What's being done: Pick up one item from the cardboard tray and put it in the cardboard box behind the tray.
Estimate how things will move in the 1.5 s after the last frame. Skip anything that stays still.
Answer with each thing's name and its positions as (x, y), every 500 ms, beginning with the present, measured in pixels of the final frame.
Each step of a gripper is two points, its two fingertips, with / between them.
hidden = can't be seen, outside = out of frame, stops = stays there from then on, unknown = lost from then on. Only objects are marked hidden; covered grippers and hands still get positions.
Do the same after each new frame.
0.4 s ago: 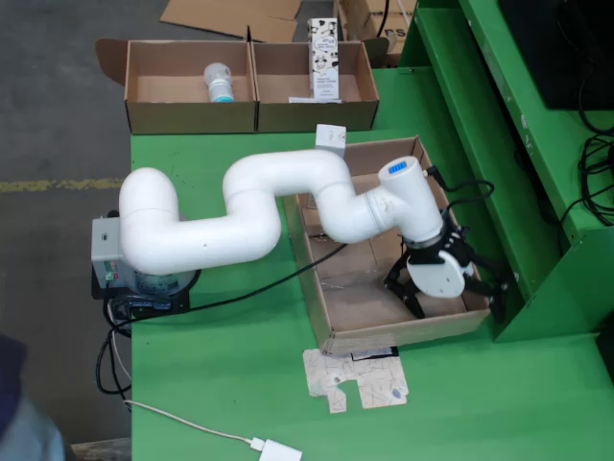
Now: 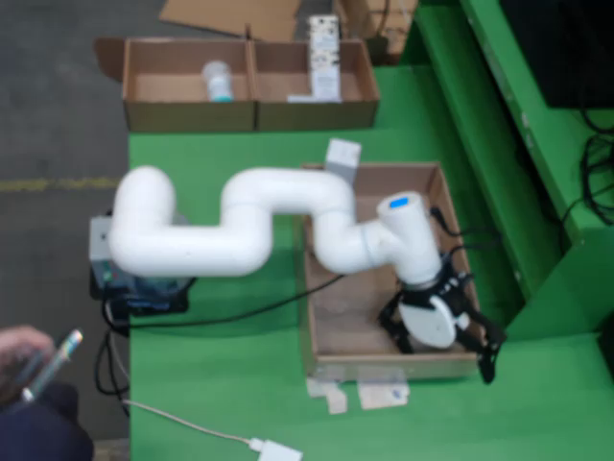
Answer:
shallow cardboard tray: (384, 268) (376, 321) (359, 357) (349, 378)
small white carton: (338, 180) (349, 219) (350, 252) (351, 272)
black two-finger gripper: (408, 352)/(487, 380) (374, 417)/(460, 453) outside outside

